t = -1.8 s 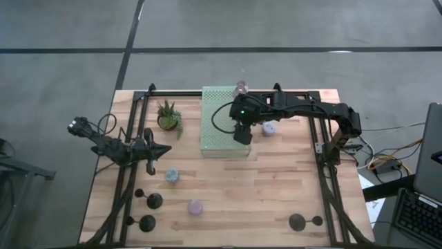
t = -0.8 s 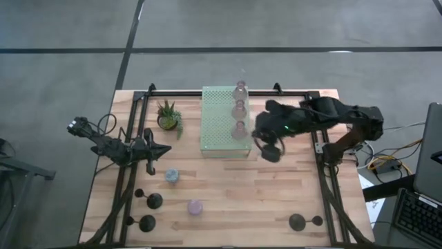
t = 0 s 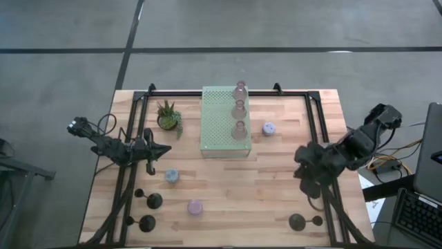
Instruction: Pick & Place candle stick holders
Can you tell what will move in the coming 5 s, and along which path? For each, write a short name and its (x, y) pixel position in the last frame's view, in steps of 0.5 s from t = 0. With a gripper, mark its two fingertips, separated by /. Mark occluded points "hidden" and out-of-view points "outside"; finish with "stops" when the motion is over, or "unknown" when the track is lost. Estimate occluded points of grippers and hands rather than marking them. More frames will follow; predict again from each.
black metal candlestick holder: (304, 222) (304, 222) (304, 222) (304, 222) (304, 222) (304, 222) (296, 218) (285, 210) (270, 200) (256, 190) (243, 184)
robot's right gripper: (294, 178)/(295, 176) (308, 195)/(310, 186) (321, 212)/(323, 201) (318, 221)/(319, 210) (312, 226)/(313, 215) (308, 223)/(308, 216) (303, 218)/(303, 217) (291, 207)/(291, 207) (273, 199)/(273, 199) (255, 188)/(255, 188) (240, 183)/(240, 182)

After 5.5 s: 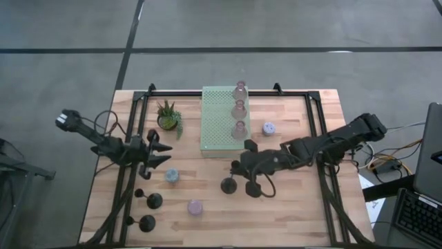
black metal candlestick holder: (231, 178) (225, 175) (226, 176) (226, 177) (224, 177) (223, 176) (223, 176) (221, 169) (217, 149) (213, 121) (215, 98)
robot's left gripper: (176, 151)/(175, 159) (197, 155)/(197, 166) (221, 162)/(222, 172) (228, 168)/(228, 179) (229, 168)/(229, 177) (229, 171)/(229, 172) (229, 171)/(229, 172) (228, 171)/(228, 172) (222, 148)/(222, 149) (215, 111)/(215, 112) (212, 86)/(213, 86)
robot's right gripper: (231, 172)/(231, 171) (227, 167)/(227, 167) (227, 168)/(227, 168) (225, 170)/(225, 170) (224, 171)/(224, 171) (223, 171)/(223, 170) (224, 172)/(224, 169) (235, 176)/(234, 164) (241, 197)/(239, 185) (246, 200)/(245, 194) (250, 198)/(250, 198)

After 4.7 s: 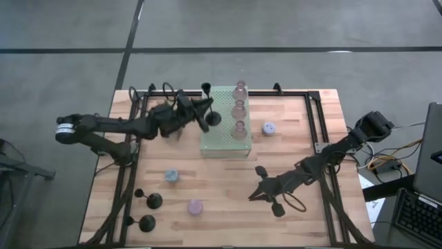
black metal candlestick holder: (211, 108) (218, 91) (220, 81) (221, 77) (222, 78) (224, 79) stops
robot's left gripper: (212, 97)/(212, 98) (219, 81)/(219, 81) (222, 68)/(223, 69) (223, 68)/(224, 68) (224, 68)/(224, 69) (226, 70)/(226, 70) (227, 71)/(228, 71) (228, 72)/(228, 73) (225, 72)/(229, 75) (222, 77)/(226, 82) (217, 96)/(220, 102)
robot's right gripper: (248, 199)/(248, 199) (253, 194)/(253, 194) (260, 188)/(260, 188) (263, 184)/(263, 184) stops

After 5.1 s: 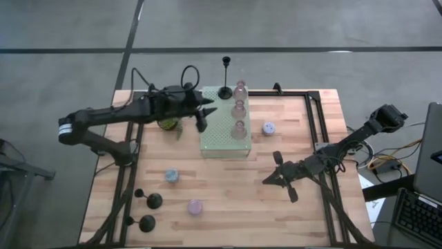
robot's left gripper: (212, 101)/(215, 107) (191, 119)/(192, 127) (181, 136)/(181, 143) (169, 151)/(169, 158) (170, 156)/(170, 163) (188, 165)/(187, 173) (186, 178)/(183, 186) (153, 172)/(151, 179) (132, 183)/(131, 189) (130, 189)/(131, 196) (140, 193)/(141, 200)
robot's right gripper: (263, 183)/(263, 183) (262, 182)/(262, 182) (262, 181)/(262, 181) (262, 181)/(262, 181) (262, 181)/(262, 181) (260, 173)/(260, 173) stops

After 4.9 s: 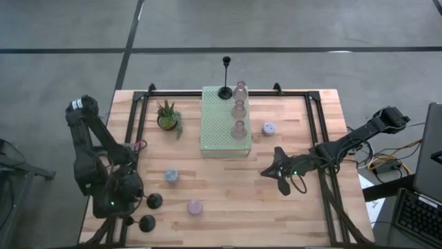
black metal candlestick holder: (150, 199) (150, 199) (150, 199) (150, 199) (151, 197) (153, 193) (156, 187) (159, 168) (163, 145) (178, 132) (195, 116)
robot's left gripper: (137, 195)/(138, 201) (143, 195)/(144, 205) (149, 193)/(149, 204) (152, 193)/(152, 203) (154, 193)/(154, 199) (158, 190)/(158, 191) (160, 184)/(160, 184) (160, 161)/(161, 161) (164, 133)/(165, 133) (181, 116)/(182, 117) (202, 102)/(203, 102)

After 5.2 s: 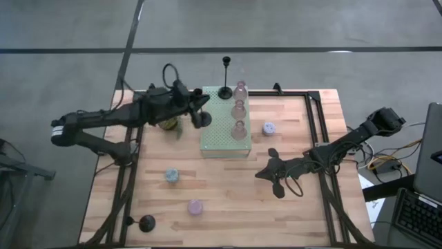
black metal candlestick holder: (202, 109) (216, 102) (220, 102) (223, 102) stops
robot's left gripper: (209, 95)/(209, 95) (225, 87)/(225, 88) (230, 85)/(230, 85) (232, 85)/(233, 86) (236, 87)/(236, 87) (233, 90)/(234, 91) (230, 89)/(233, 93) (228, 88)/(232, 94) (223, 89)/(227, 96) (209, 105)/(212, 111) (185, 139)/(184, 147)

